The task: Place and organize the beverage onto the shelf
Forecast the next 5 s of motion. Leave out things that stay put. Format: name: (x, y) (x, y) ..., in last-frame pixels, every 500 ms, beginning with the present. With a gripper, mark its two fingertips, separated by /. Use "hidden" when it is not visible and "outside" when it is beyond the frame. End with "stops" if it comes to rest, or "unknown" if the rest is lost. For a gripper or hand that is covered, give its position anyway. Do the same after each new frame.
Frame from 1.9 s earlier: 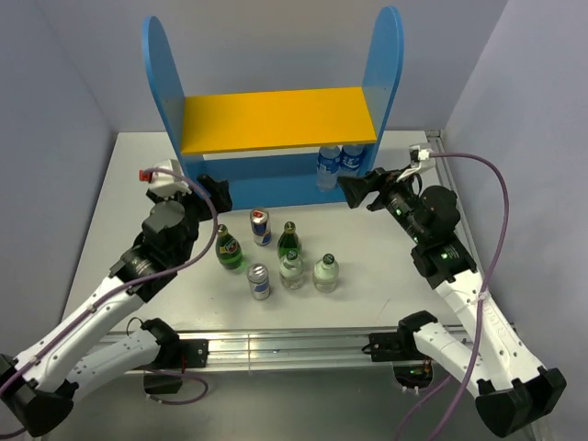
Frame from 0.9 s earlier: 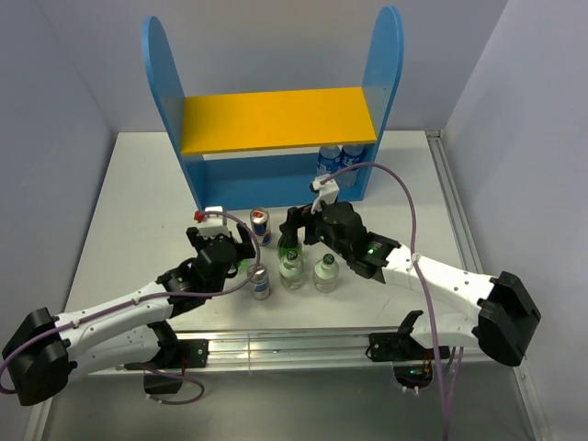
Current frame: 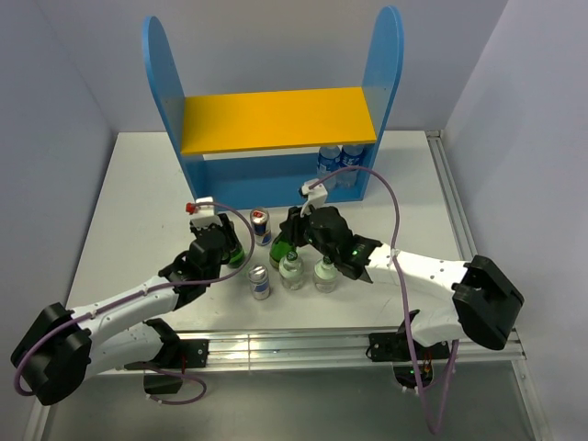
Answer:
green glass bottle: (284, 244) (304, 224) (342, 139) (349, 99) (347, 96) stops
green glass bottle: (231, 246) (231, 246) (231, 246) (231, 246) (231, 246) (230, 243) (224, 223) (255, 158) (292, 130) (304, 108) (309, 100)
robot's left gripper: (218, 224)/(231, 222) (218, 224)/(231, 222) (218, 224)/(230, 222) (218, 224)/(230, 222) (218, 224)/(231, 222) (216, 226)/(229, 225) (208, 204)/(221, 202) (244, 119)/(258, 120) (302, 88)/(313, 91) (307, 69)/(318, 73) (309, 60)/(319, 63)
robot's right gripper: (281, 225)/(290, 222) (296, 204)/(306, 200) (349, 58)/(365, 58) (340, 70)/(352, 69) (343, 61)/(357, 61) (333, 82)/(368, 82) (364, 91)/(402, 96) (378, 122)/(416, 129) (363, 161)/(396, 167) stops

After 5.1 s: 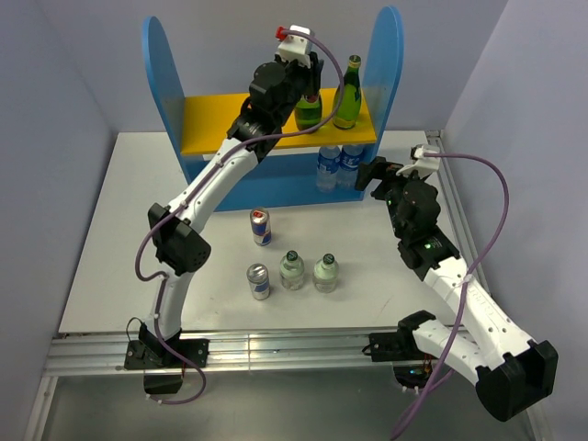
blue and silver can with red tab: (261, 227) (261, 227) (261, 227) (261, 227) (261, 227) (260, 226) (258, 223) hidden (211, 107) stops
robot's left gripper: (313, 59)/(323, 62) (314, 53)/(343, 65) (298, 79)/(330, 91) (224, 155)/(262, 163) (237, 220)/(268, 225) (242, 222)/(271, 225) (250, 214)/(266, 216) (219, 137)/(240, 136) (202, 102)/(223, 100) (189, 101)/(224, 96) (201, 139)/(241, 138)
robot's right gripper: (361, 162)/(393, 168) (360, 162)/(392, 168) (360, 165)/(392, 171) (362, 165)/(393, 172) (365, 170)/(396, 177) (365, 174)/(396, 181) (364, 175)/(395, 182) stops

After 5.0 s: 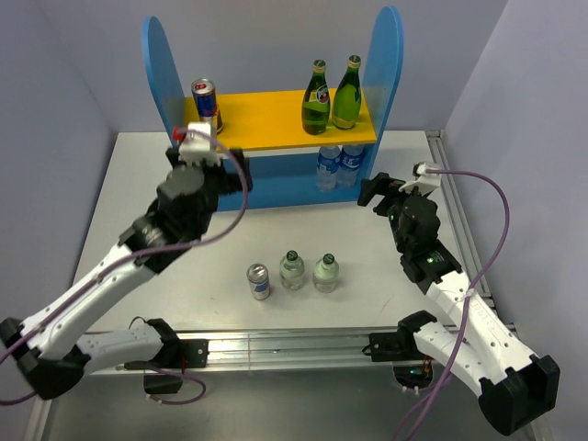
blue and silver can: (259, 281) (259, 281) (259, 281) hidden hidden (237, 117) (236, 107) (236, 113) stops
robot's left gripper: (207, 157)/(246, 157) (229, 253)/(262, 258) (235, 278)/(267, 282) (249, 262)/(267, 262) (251, 209)/(272, 210) (220, 85)/(244, 83) (228, 87)/(250, 87) (228, 94)/(253, 94) (219, 92)/(256, 92) (222, 157)/(258, 163) (254, 262)/(282, 276)
robot's right gripper: (364, 179)/(395, 186) (366, 180)/(397, 187) (366, 182)/(397, 190) (366, 182)/(397, 190) (366, 182)/(397, 190) (367, 181)/(398, 189) (367, 182)/(398, 190) (367, 182)/(398, 190) (367, 182)/(398, 190) (368, 182)/(399, 190) (349, 204)/(378, 208)

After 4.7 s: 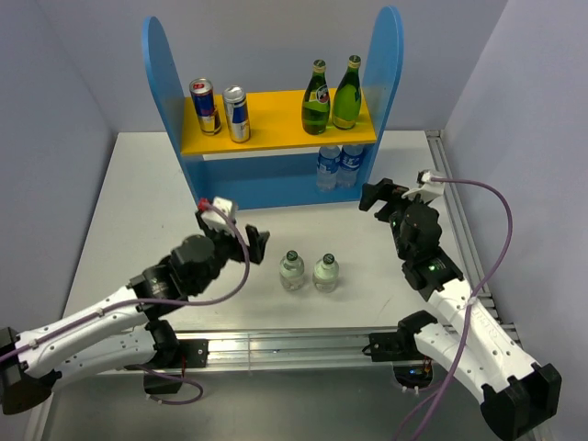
clear bottle with green cap: (292, 271) (292, 270) (290, 264) (291, 256) (288, 248) (287, 238) (276, 228) (248, 215) (234, 199) (231, 191) (230, 188)
clear bottle with green cap: (325, 274) (325, 274) (325, 274) (325, 273) (322, 271) (320, 266) (321, 258) (319, 253) (313, 252) (311, 251) (305, 249)
robot's left gripper: (236, 221)/(268, 232) (263, 269)/(291, 284) (275, 262)/(302, 274) (287, 244)/(312, 253) (286, 239)/(309, 246) (284, 226)/(305, 232) (284, 220)/(306, 225) (242, 205)/(263, 206) (225, 192)/(246, 191) (224, 184)/(244, 183) (217, 179)/(244, 176)
robot's right gripper: (364, 184)/(394, 192) (347, 218)/(375, 222) (332, 248)/(360, 250) (311, 272)/(340, 268) (306, 274)/(336, 269) (299, 273)/(326, 268) (306, 257)/(330, 256) (303, 256)/(327, 254) (298, 256)/(321, 253) (295, 254)/(318, 252) (293, 255)/(316, 251)

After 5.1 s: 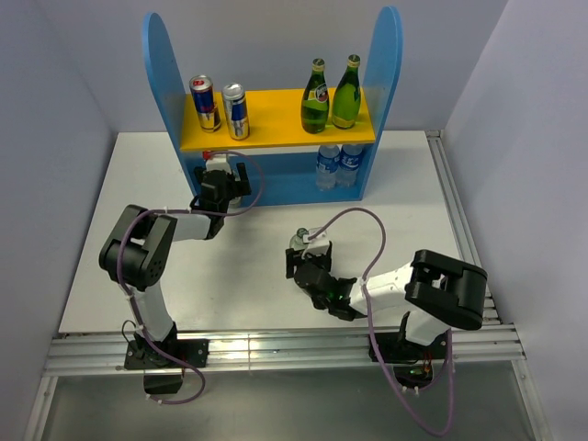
clear bottle with green cap: (230, 187) (230, 187) (230, 187) (230, 187) (229, 187) (228, 185) (225, 180) stops
clear bottle with green cap: (302, 248) (279, 210) (270, 201) (269, 201) (263, 199) (247, 190) (244, 184) (246, 178) (247, 174) stops
robot's left gripper: (216, 179)/(244, 176) (213, 180)/(241, 177) (215, 186)/(243, 184) (217, 177)/(246, 177) (203, 174)/(233, 173) (196, 187)/(226, 185) (194, 188)/(224, 187) (193, 191)/(223, 189) stops
robot's right gripper: (288, 253)/(311, 249) (262, 216)/(286, 211) (255, 211)/(278, 205) (254, 212)/(277, 207) (248, 216)/(271, 211) (229, 208)/(251, 202) (231, 202)/(253, 197) (234, 192)/(256, 188) (238, 184)/(260, 181) stops

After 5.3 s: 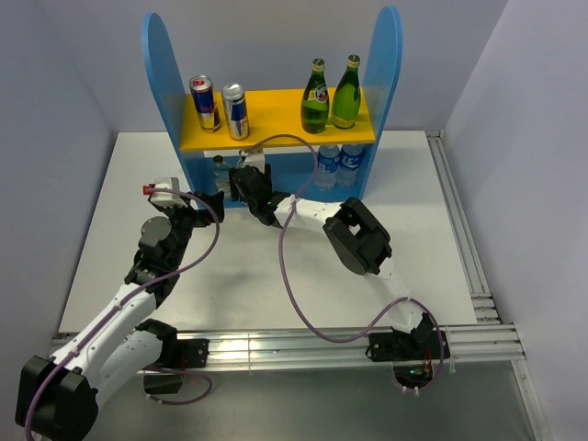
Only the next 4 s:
robot's left gripper: (191, 193)/(221, 192) (190, 192)/(220, 191) (189, 191)/(219, 189) (189, 192)/(219, 191) (186, 192)/(217, 190) (188, 192)/(219, 191) (187, 193)/(218, 191) (187, 194)/(218, 192) (186, 180)/(218, 178)
robot's right gripper: (237, 186)/(258, 183) (241, 188)/(262, 182) (239, 181)/(260, 175) (242, 179)/(262, 172) (233, 178)/(260, 169) (234, 177)/(261, 167) (242, 184)/(269, 175) (256, 192)/(288, 182) (336, 190)/(370, 183)

